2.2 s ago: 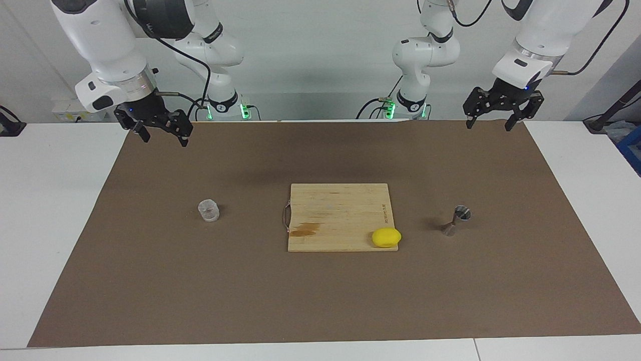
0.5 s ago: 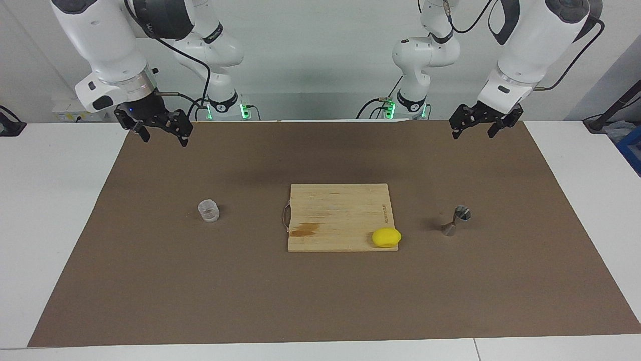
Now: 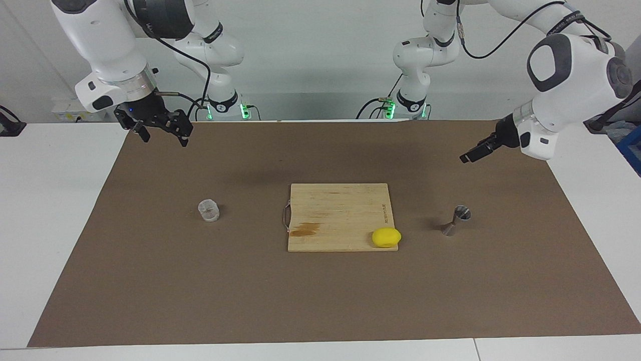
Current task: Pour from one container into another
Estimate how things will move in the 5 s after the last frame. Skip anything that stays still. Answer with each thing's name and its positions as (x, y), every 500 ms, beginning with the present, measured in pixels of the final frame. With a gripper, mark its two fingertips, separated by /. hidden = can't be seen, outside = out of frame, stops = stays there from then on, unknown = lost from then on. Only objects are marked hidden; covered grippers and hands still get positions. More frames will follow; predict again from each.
metal jigger: (457, 221) (457, 221) (457, 221) (457, 221) (457, 221) (457, 221) (457, 221) (456, 221) (450, 221) (407, 210) (357, 204)
robot's left gripper: (466, 162)/(482, 146) (486, 190)/(479, 166) (487, 204)/(467, 181) (489, 210)/(466, 188) (482, 218)/(458, 196) (476, 223)/(453, 202) (473, 224)/(451, 204) (467, 222)/(455, 211) (466, 221)/(453, 209) (419, 210)/(411, 195) (356, 200)/(350, 186)
robot's right gripper: (149, 139)/(185, 143) (149, 139)/(185, 143) (149, 139)/(185, 143) (152, 139)/(187, 143) (164, 139)/(199, 142) (162, 137)/(197, 141) (159, 136)/(194, 141) stops

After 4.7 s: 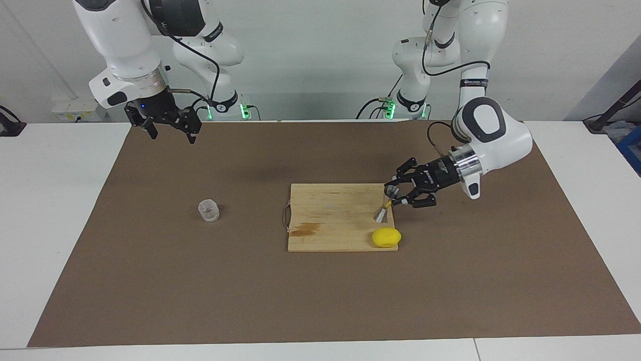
metal jigger: (387, 205) (340, 203) (318, 207) (314, 211) stops
robot's left gripper: (394, 204)/(387, 189) (337, 201)/(332, 187) (317, 207)/(310, 194) (314, 213)/(306, 200) (314, 214)/(306, 201) (310, 210)/(297, 188) (320, 194)/(312, 168) (363, 185)/(366, 161) (388, 189)/(400, 171) (426, 192)/(454, 187) (467, 170)/(498, 171)
robot's right gripper: (157, 136)/(192, 140) (156, 136)/(191, 140) (156, 135)/(190, 141) (169, 144)/(194, 159) (175, 173)/(187, 194) (187, 194)/(188, 219) (195, 195)/(194, 219) (195, 202)/(194, 224) (202, 202)/(201, 225) (210, 203)/(209, 226) (211, 204)/(210, 225)

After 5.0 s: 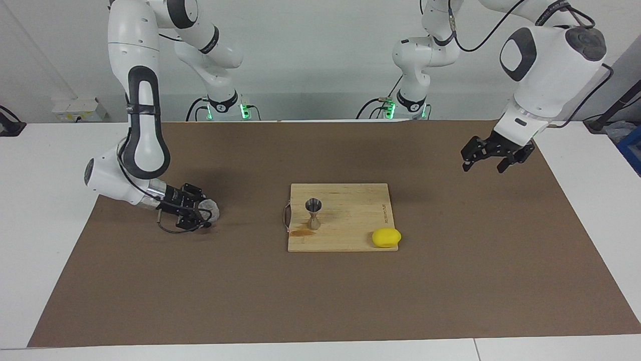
small clear cup: (208, 212) (212, 212) (225, 211) (245, 209) (265, 208) (284, 202) (289, 201) (291, 203) (293, 209) stops
robot's left gripper: (468, 168)/(500, 169) (472, 135)/(507, 137) (477, 124)/(512, 126) (471, 120)/(506, 123) (473, 120)/(508, 122) stops
robot's right gripper: (211, 204)/(210, 225) (214, 210)/(213, 223) (231, 208)/(229, 222) (246, 208)/(245, 222) (263, 207)/(262, 222) (282, 201)/(282, 216) (287, 196)/(290, 210) (286, 199)/(289, 213) (292, 207)/(296, 221) stops

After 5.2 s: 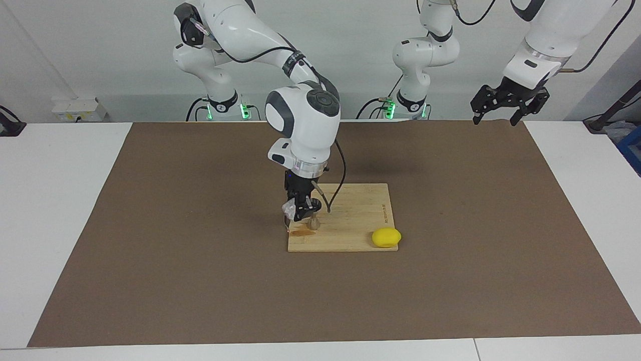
small clear cup: (292, 209) (293, 207) (295, 205) (295, 205) (294, 205) (294, 204) (294, 203) (292, 204) (284, 207) (271, 211) (248, 217)
robot's right gripper: (291, 206)/(297, 219) (291, 205)/(299, 218) (291, 204)/(299, 216) (292, 204)/(300, 216) (291, 204)/(300, 216) (291, 204)/(300, 216) (291, 203)/(299, 215) (292, 202)/(300, 214) (285, 203)/(291, 216) (271, 207)/(275, 221) (245, 219)/(247, 234)

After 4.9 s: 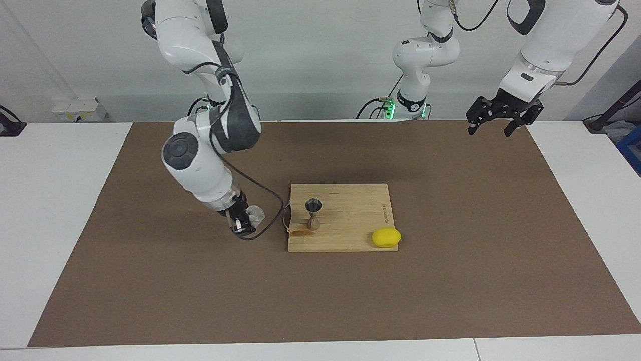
small clear cup: (253, 217) (228, 220) (212, 218) (209, 215) stops
robot's right gripper: (250, 215)/(253, 230) (231, 219)/(231, 232) (214, 216)/(213, 229) (214, 212)/(213, 228) (201, 206)/(202, 229) (178, 203)/(192, 220) (177, 194)/(202, 197) (183, 170)/(215, 170) (150, 148)/(186, 150) (146, 138)/(181, 142) (157, 139)/(191, 143)

